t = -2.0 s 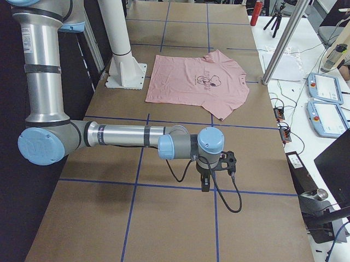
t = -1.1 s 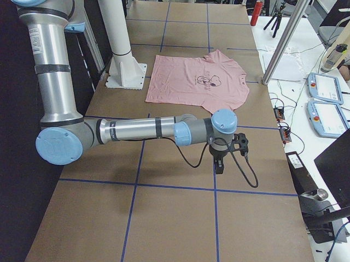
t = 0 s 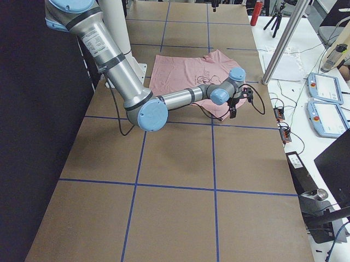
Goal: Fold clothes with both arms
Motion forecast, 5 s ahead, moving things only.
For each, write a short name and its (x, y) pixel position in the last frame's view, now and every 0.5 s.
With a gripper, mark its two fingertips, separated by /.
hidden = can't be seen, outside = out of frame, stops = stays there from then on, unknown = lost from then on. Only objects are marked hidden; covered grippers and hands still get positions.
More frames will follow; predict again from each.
robot's left gripper: (216, 9)/(214, 13) (217, 9)/(215, 14) (217, 9)/(215, 14) (217, 9)/(215, 13) (217, 9)/(215, 13) (217, 9)/(215, 13) (217, 9)/(215, 13) (217, 9)/(215, 13) (217, 9)/(215, 14) (217, 15)/(215, 20) (214, 36)/(215, 42)
robot's right gripper: (229, 106)/(231, 118) (224, 109)/(226, 119) (223, 110)/(224, 121) (222, 113)/(223, 123) (222, 116)/(223, 121) (223, 116)/(223, 116) (222, 101)/(222, 101) (225, 87)/(225, 87) (227, 83)/(228, 84) (226, 77)/(229, 86) (222, 79)/(223, 88)

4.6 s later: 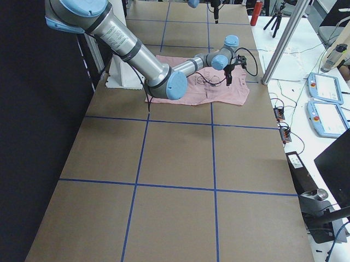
robot's left gripper: (216, 20)/(216, 25) (214, 40)/(215, 46) (216, 48)/(218, 53) (216, 50)/(217, 55) (217, 53)/(217, 55) (215, 52)/(215, 52) (219, 63)/(219, 63) (219, 69)/(219, 70) (215, 64)/(218, 68) (198, 51)/(200, 56) (188, 44)/(189, 50)
robot's right gripper: (225, 76)/(228, 85) (222, 81)/(222, 91) (222, 85)/(221, 96) (222, 87)/(221, 97) (222, 87)/(221, 97) (222, 88)/(221, 98) (221, 91)/(221, 101) (221, 91)/(221, 102) (219, 88)/(218, 99) (199, 86)/(197, 97) (172, 86)/(168, 96)

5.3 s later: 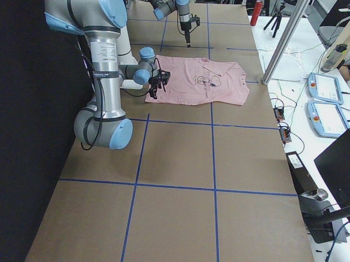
robot's left gripper: (188, 44)/(188, 49) (188, 43)/(188, 48) (187, 43)/(188, 48) (187, 43)/(188, 48) (187, 43)/(188, 48) (187, 43)/(188, 48) (187, 44)/(188, 49) (185, 45)/(186, 50) (169, 48)/(172, 53) (156, 53)/(159, 58) (155, 53)/(158, 59)
robot's right gripper: (160, 89)/(156, 99) (154, 95)/(150, 105) (152, 96)/(148, 106) (150, 97)/(146, 106) (148, 96)/(145, 104) (148, 98)/(146, 104) (148, 101)/(148, 101) (152, 99)/(152, 99) (153, 97)/(153, 97) stops

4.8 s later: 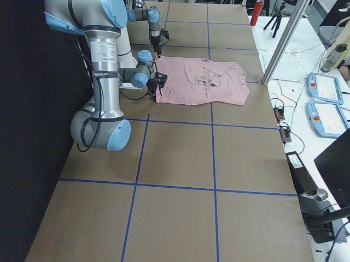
pink Snoopy T-shirt: (200, 81) (200, 81) (200, 81) (200, 81) (196, 80) (191, 79) (186, 78) (192, 79) (200, 81) (206, 79) (207, 79)
robot's left gripper: (155, 53)/(158, 59) (155, 53)/(158, 59) (155, 54)/(158, 60) (156, 56)/(158, 60) (158, 57)/(158, 58) (156, 52)/(156, 52) (148, 42)/(148, 42) (155, 40)/(155, 40) (180, 42)/(180, 42) (204, 46)/(204, 46) (216, 52)/(216, 52)
robot's right gripper: (155, 96)/(155, 97) (155, 96)/(155, 96) (155, 96)/(155, 96) (155, 96)/(155, 96) (155, 96)/(155, 96) (151, 92)/(151, 93) (141, 86)/(141, 86) (159, 84)/(159, 84) (193, 87)/(193, 87) (217, 88)/(217, 88) (229, 94)/(229, 94)

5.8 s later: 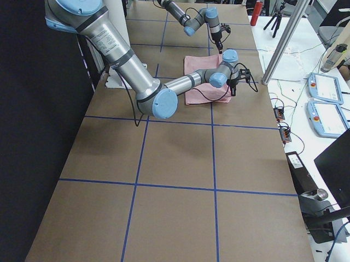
pink Snoopy T-shirt: (208, 80) (208, 80) (208, 80) (208, 80) (208, 80) (208, 80) (208, 80) (207, 82) (204, 84) (188, 90) (178, 94)
robot's left gripper: (220, 55)/(220, 55) (220, 55)/(220, 56) (219, 52)/(222, 56) (218, 49)/(222, 53) (218, 48)/(221, 52) (218, 48)/(221, 52) (217, 47)/(221, 51) (217, 47)/(220, 51) (217, 47)/(220, 51) (217, 47)/(220, 51) (211, 49)/(214, 53)
robot's right gripper: (233, 96)/(233, 96) (234, 94)/(234, 96) (231, 90)/(232, 99) (212, 90)/(210, 102) (196, 93)/(192, 103) (190, 96)/(187, 106) (190, 98)/(188, 106) (189, 103)/(189, 103) (181, 104)/(181, 104) (150, 105)/(150, 105) (142, 96)/(140, 101)

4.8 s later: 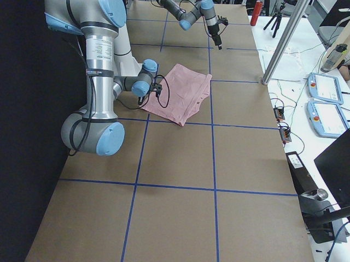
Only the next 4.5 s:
pink Snoopy T-shirt: (178, 94) (178, 94) (178, 94) (178, 94) (178, 94) (178, 94) (178, 94) (187, 89) (198, 83) (202, 80)
robot's left gripper: (216, 47)/(219, 51) (196, 54)/(200, 58) (174, 64)/(180, 69) (171, 65)/(176, 70) (172, 63)/(178, 68) (173, 64)/(178, 68) (176, 67)/(177, 67) (191, 61)/(191, 61) (213, 61)/(214, 61) (229, 64)/(229, 64)
robot's right gripper: (141, 102)/(140, 104) (152, 87)/(148, 97) (164, 83)/(160, 94) (166, 83)/(162, 94) (166, 82)/(162, 94) (166, 83)/(162, 94) (166, 83)/(162, 94) (166, 83)/(162, 94) (168, 83)/(164, 94) (169, 84)/(165, 95)

